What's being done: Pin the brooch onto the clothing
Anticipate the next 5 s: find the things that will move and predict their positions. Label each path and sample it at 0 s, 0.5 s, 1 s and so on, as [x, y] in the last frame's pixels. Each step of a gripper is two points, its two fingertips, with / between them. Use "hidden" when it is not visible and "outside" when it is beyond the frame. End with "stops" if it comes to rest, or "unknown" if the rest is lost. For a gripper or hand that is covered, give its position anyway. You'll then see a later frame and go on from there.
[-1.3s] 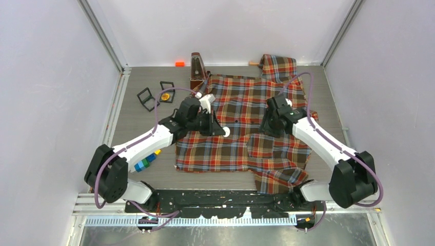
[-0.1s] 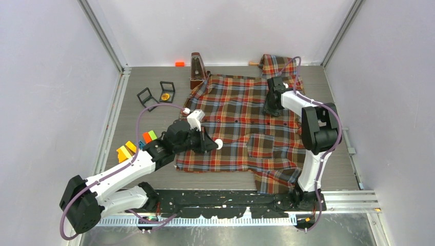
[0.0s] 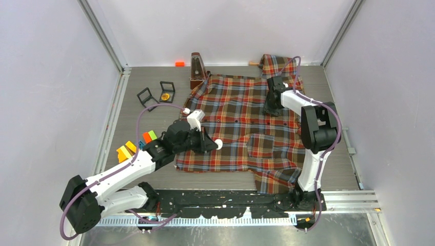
white round brooch: [218, 144] [230, 134] [242, 125] [253, 116] [255, 116] stops
robot's left gripper: [217, 145]/[217, 145] [215, 146]/[215, 146] [238, 128]/[238, 128] [252, 117]/[252, 117] [256, 118]/[256, 118] stops
robot's right gripper: [266, 114]/[272, 116] [269, 114]/[269, 114] [269, 115]/[269, 115] [268, 111]/[268, 111] [264, 111]/[264, 111] [265, 113]/[265, 113] [264, 110]/[271, 112] [266, 114]/[267, 114] [263, 114]/[263, 114] stops

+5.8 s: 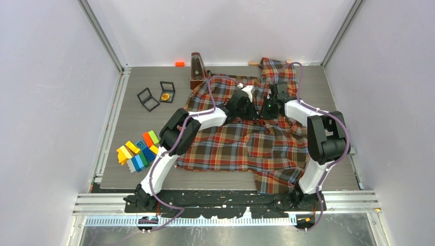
plaid shirt: [249, 126] [249, 126] [249, 126] [248, 127] [247, 127] [247, 128] [247, 129] [246, 129] [245, 131] [244, 133] [239, 139]
white round brooch: [257, 114] [257, 115] [256, 116] [256, 118] [255, 120] [255, 123] [255, 124] [255, 126] [255, 128] [254, 130] [247, 130]
robot's left gripper: [258, 117]/[258, 117] [257, 117]/[257, 117] [257, 117]/[257, 117] [257, 119]/[257, 120] [256, 121]/[256, 121] [256, 124]/[256, 124] [256, 126]/[256, 126] [256, 127]/[256, 127] [256, 128]/[257, 129] [255, 129]/[255, 129] [248, 130]/[248, 130]
robot's right gripper: [259, 118]/[259, 118] [257, 119]/[264, 120] [259, 121]/[262, 122] [260, 121]/[260, 121] [259, 123]/[259, 123] [258, 126]/[258, 126] [257, 128]/[257, 128] [257, 129]/[257, 129] [258, 131]/[258, 131] [259, 123]/[266, 125] [254, 126]/[261, 127]

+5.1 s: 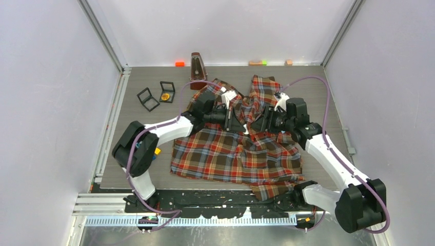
plaid shirt: [239, 141] [236, 143] [235, 144] [235, 144] [234, 146] [232, 147] [231, 148] [229, 150] stops
white round brooch: [245, 130] [232, 135] [231, 137] [230, 138] [229, 138] [228, 139] [227, 139] [226, 143] stops
robot's left gripper: [246, 130]/[246, 130] [232, 136]/[232, 136] [231, 138]/[231, 138] [230, 138]/[230, 138] [229, 138]/[229, 138] [228, 137]/[228, 137] [226, 140]/[226, 140] [224, 146]/[224, 146] stops
robot's right gripper: [251, 126]/[258, 127] [240, 131]/[246, 129] [235, 138]/[242, 134] [236, 137]/[236, 137] [235, 138]/[235, 138] [235, 140]/[235, 140] [238, 135]/[244, 132] [234, 142]/[237, 137] [230, 150]/[231, 143] [227, 149]/[228, 144] [226, 147]/[227, 145]

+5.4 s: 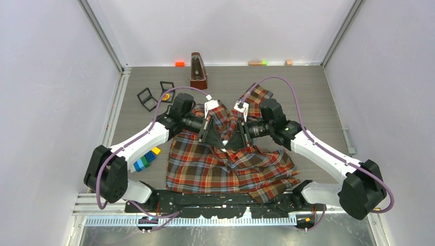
white round brooch: [224, 145] [224, 144] [224, 143] [224, 142] [219, 160] stops
robot's left gripper: [225, 147]/[225, 147] [225, 146]/[225, 146] [225, 145]/[225, 145] [224, 143]/[224, 143] [216, 137]/[222, 143] [173, 103]/[188, 98] [159, 87]/[173, 82] [159, 93]/[171, 91] [160, 94]/[171, 93] [160, 98]/[169, 97] [160, 98]/[167, 97]
robot's right gripper: [225, 146]/[226, 145] [226, 145]/[226, 144] [226, 143]/[227, 143] [226, 142]/[228, 140] [231, 135]/[238, 131] [262, 106]/[273, 110] [263, 93]/[271, 98] [260, 89]/[268, 94] [258, 90]/[266, 95] stops

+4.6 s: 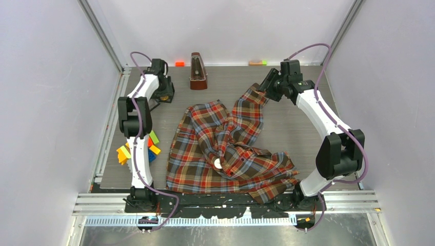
orange round brooch: [164, 97] [162, 97] [161, 96] [160, 96] hidden [156, 90] [156, 90] [156, 90] [157, 89] [159, 89] [173, 92]
robot's left gripper: [160, 98]/[169, 97] [160, 98]/[166, 97] [161, 97]/[165, 97] [162, 97]/[163, 97] [162, 94]/[162, 94] [157, 85]/[163, 85] [148, 91]/[155, 90] [149, 91]/[159, 88] [154, 88]/[158, 87] [155, 87]/[157, 87] [160, 92]/[160, 92]

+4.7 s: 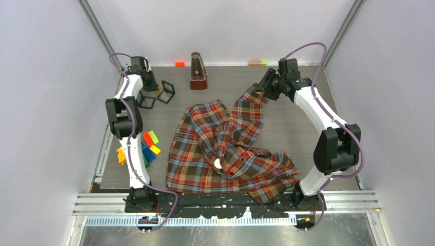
orange round brooch: [159, 89] [185, 94] [210, 100] [215, 98] [216, 100] [217, 101] hidden hidden hidden hidden hidden
robot's left gripper: [156, 89]/[157, 89] [162, 93]/[163, 93] [208, 99]/[208, 98] [212, 95]/[212, 95] [214, 98]/[214, 98] [210, 99]/[215, 94] [205, 100]/[212, 88] [213, 103]/[217, 95] [215, 103]/[218, 96] stops
robot's right gripper: [255, 90]/[262, 95] [243, 87]/[250, 91] [216, 96]/[222, 99] [216, 100]/[219, 104] [218, 98]/[219, 100] [222, 101]/[222, 101] stops

